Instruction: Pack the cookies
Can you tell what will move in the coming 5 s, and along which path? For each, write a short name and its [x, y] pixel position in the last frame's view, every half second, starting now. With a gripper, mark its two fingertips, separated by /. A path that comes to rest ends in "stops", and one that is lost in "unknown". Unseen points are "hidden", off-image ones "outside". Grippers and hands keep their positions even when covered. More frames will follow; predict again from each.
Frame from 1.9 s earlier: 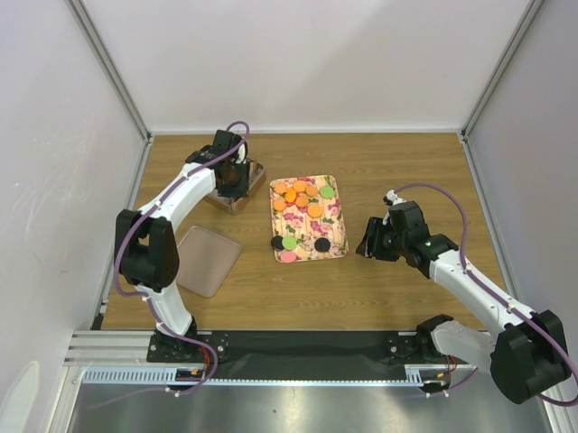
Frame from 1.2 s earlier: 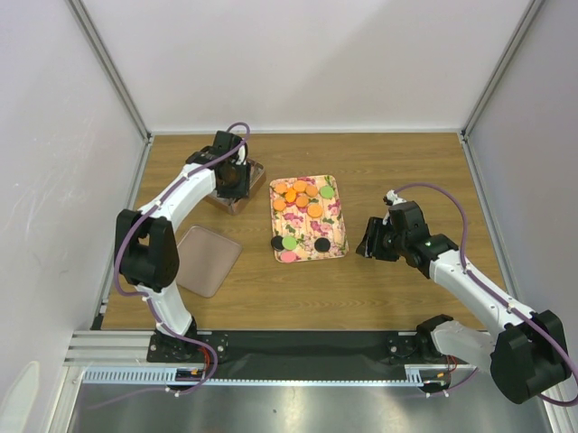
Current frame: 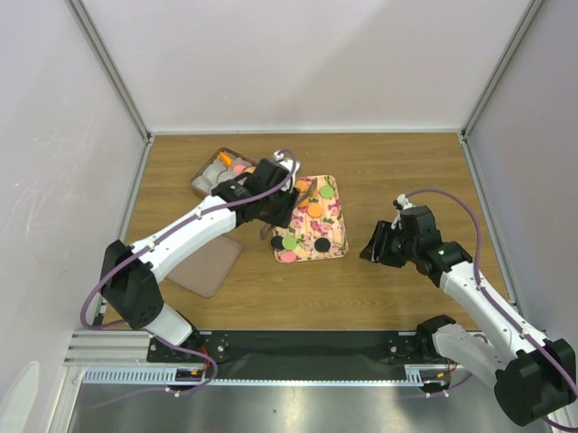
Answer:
metal tongs: [285, 207] [299, 224] [299, 228] [298, 227] [296, 223] [276, 198] [214, 181] [212, 181] stops
orange round cookie: [314, 210] [314, 210] hidden hidden hidden [294, 172] hidden hidden hidden hidden hidden
robot's left gripper: [275, 215]/[289, 220] [287, 235]/[301, 241] [286, 239]/[300, 246] [289, 238]/[302, 244] [290, 235]/[300, 239] [270, 208]/[280, 211] [209, 193]/[219, 191] [207, 194]/[217, 193] stops

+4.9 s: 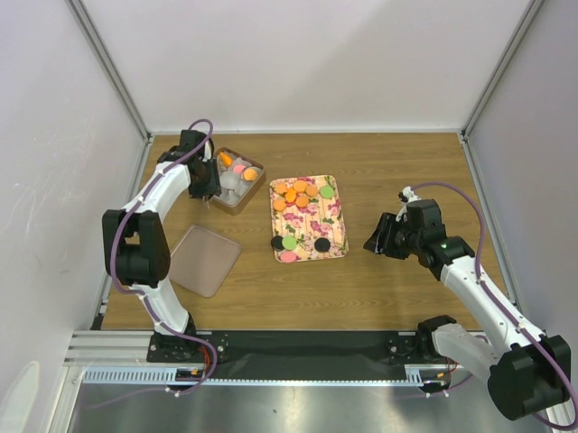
metal tongs: [210, 183] [210, 183] [226, 178] [278, 212] [286, 220] [287, 221] [289, 218] [289, 217] [289, 216] [257, 194] [232, 189]
orange round cookie: [302, 201] [302, 201] [302, 201] [302, 201] [302, 201] [302, 201] hidden hidden hidden [252, 158] hidden
robot's left gripper: [205, 197]/[217, 195] [205, 197]/[218, 194] [218, 186]/[232, 185] [271, 222]/[285, 226] [277, 232]/[290, 236] [278, 236]/[291, 240] [280, 229]/[293, 233] [282, 226]/[294, 230] [282, 226]/[292, 229] [275, 212]/[286, 215] [215, 199]/[227, 199]

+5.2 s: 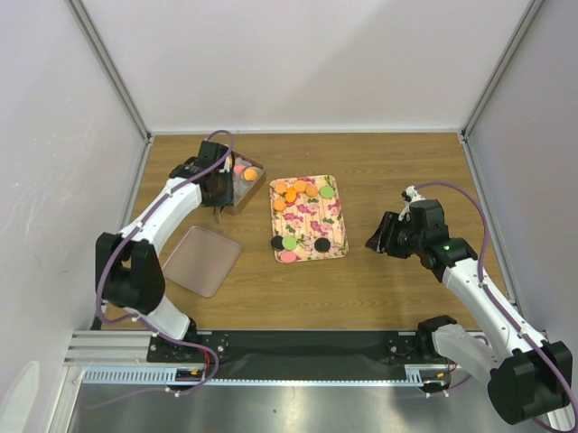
metal tongs: [222, 193] [224, 194] [224, 193] [242, 190] [284, 191] [297, 198] [298, 201] [298, 205] stops
robot's left gripper: [217, 204]/[228, 204] [218, 206]/[229, 205] [217, 201]/[230, 201] [227, 199]/[241, 199] [285, 199]/[298, 202] [291, 208]/[304, 212] [291, 209]/[303, 213] [291, 215]/[303, 219] stops

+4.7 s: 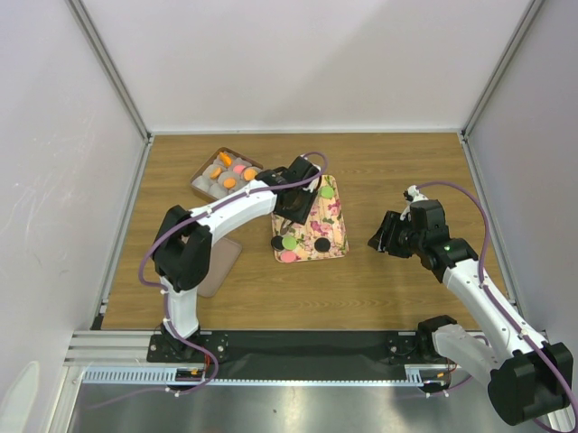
metal tongs: [298, 207] [299, 207] [299, 205] [292, 201] [239, 196] [226, 204] [229, 207] [230, 202] [231, 202] [231, 203] [231, 199]
orange round cookie: hidden hidden hidden hidden [251, 166] [237, 176] [238, 182] [238, 181] [239, 181] hidden hidden
robot's left gripper: [289, 217]/[301, 222] [291, 218]/[303, 223] [291, 217]/[301, 221] [288, 211]/[297, 214] [231, 207]/[241, 208] [218, 214]/[228, 214] [224, 219]/[233, 219] [225, 215]/[235, 214] stops

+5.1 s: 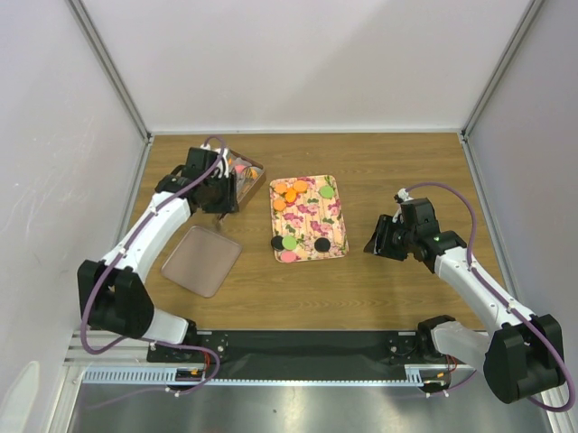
metal tongs: [231, 197] [251, 204] [269, 211] [268, 217] [268, 218] [267, 219] [267, 219] [268, 219] [269, 220] [268, 219] [260, 211]
robot's left gripper: [225, 210]/[238, 210] [263, 219]/[276, 223] [261, 222]/[274, 225] [257, 229]/[271, 233] [258, 231]/[271, 235] [256, 231]/[270, 235] [256, 230]/[269, 234] [258, 232]/[270, 236] [260, 233]/[272, 237] [260, 232]/[270, 236] [256, 225]/[266, 228]

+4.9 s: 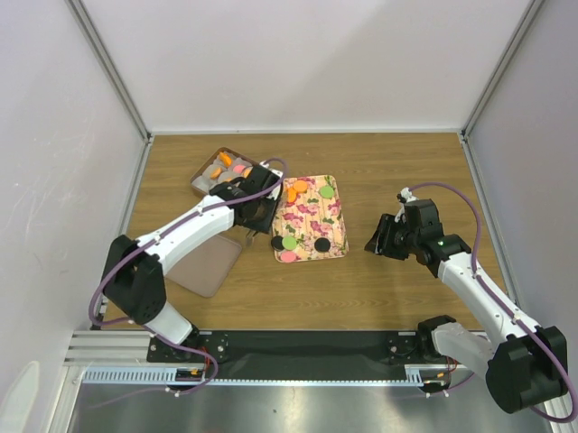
metal tongs: [265, 213] [230, 198] [206, 196] [197, 194] [198, 194] [198, 194] [198, 194] [205, 187] [250, 200] [293, 226] [307, 251]
robot's left gripper: [257, 226]/[267, 229] [226, 212]/[236, 213] [198, 208]/[208, 208] [191, 207]/[201, 206] [192, 204]/[203, 203] [191, 204]/[203, 203] [192, 203]/[204, 203] [200, 197]/[213, 196] [245, 211]/[258, 214] [286, 235]/[297, 241] [293, 258]/[305, 266]

